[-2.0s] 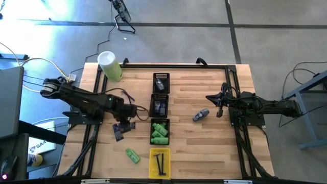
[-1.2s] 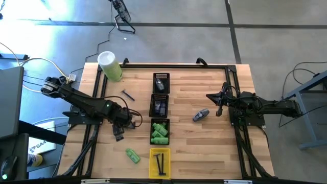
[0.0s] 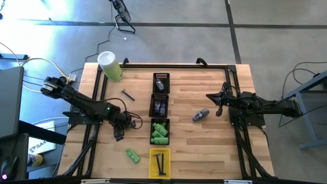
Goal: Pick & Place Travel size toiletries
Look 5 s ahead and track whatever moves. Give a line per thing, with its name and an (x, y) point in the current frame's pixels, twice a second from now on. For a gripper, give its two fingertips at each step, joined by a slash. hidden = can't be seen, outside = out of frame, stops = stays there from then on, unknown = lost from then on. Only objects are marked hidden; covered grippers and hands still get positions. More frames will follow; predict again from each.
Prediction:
dark grey toiletry tube: (127, 124) (127, 124) (127, 124) (127, 124) (127, 124) (129, 122) (137, 114) (144, 101) (155, 92) (161, 93) (161, 100)
robot's left gripper: (122, 123)/(122, 129) (122, 124)/(123, 129) (122, 124)/(123, 130) (122, 125)/(123, 129) (122, 125)/(123, 129) (125, 124)/(125, 128) (134, 114)/(135, 118) (142, 100)/(144, 104) (151, 96)/(154, 99) (158, 96)/(161, 99) (158, 105)/(160, 108)

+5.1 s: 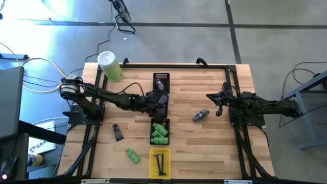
robot's left gripper: (158, 106)/(160, 109) (158, 107)/(160, 109) (157, 106)/(161, 110) (158, 103)/(162, 107) (158, 101)/(160, 103) (160, 101)/(161, 101) (160, 105)/(160, 105) (139, 113)/(139, 113) (126, 118)/(126, 118) (123, 119)/(123, 120) (117, 119)/(124, 121)

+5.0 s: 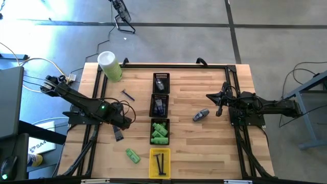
robot's left gripper: (117, 119)/(124, 121) (114, 124)/(124, 126) (107, 127)/(117, 126) (108, 125)/(118, 125) (110, 127)/(120, 126) (111, 126)/(120, 126) (115, 124)/(120, 124) (115, 125)/(120, 125) stops

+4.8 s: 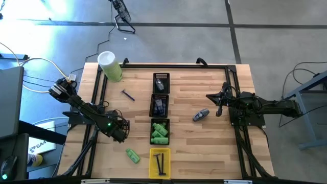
robot's left gripper: (116, 124)/(120, 124) (121, 119)/(125, 119) (131, 111)/(134, 112) (143, 105)/(146, 107) (151, 98)/(154, 100) (160, 96)/(162, 99) (163, 98)/(165, 101) (160, 97)/(163, 100) (160, 97)/(164, 100) (163, 99)/(165, 101) (164, 100)/(165, 100)

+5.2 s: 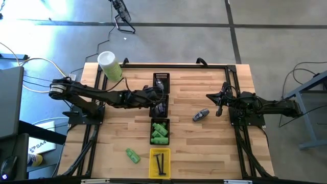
robot's left gripper: (164, 99)/(164, 100) (165, 98)/(165, 98) (162, 97)/(162, 97) (161, 104)/(161, 104) (152, 106)/(152, 106) (145, 106)/(145, 106) (138, 105)/(138, 106) (133, 106)/(133, 106) (131, 106)/(131, 107) stops
robot's right gripper: (206, 95)/(206, 95) (206, 95)/(206, 95) (206, 95)/(206, 95) (206, 95)/(206, 95) (206, 95)/(206, 95) (206, 95)/(206, 95) (206, 95)/(206, 95) (206, 95)/(206, 95) (206, 95)/(206, 95) (204, 96)/(204, 96) (199, 95)/(199, 95)

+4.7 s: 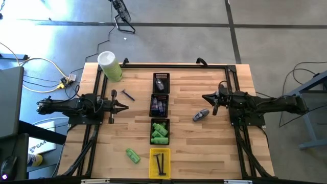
robot's right gripper: (202, 96)/(202, 96) (198, 97)/(198, 97) (200, 103)/(200, 103) (203, 111)/(203, 111) (203, 110)/(203, 109) (201, 113)/(203, 103) (203, 116)/(205, 105) (202, 118)/(203, 107) (202, 121)/(202, 111) stops

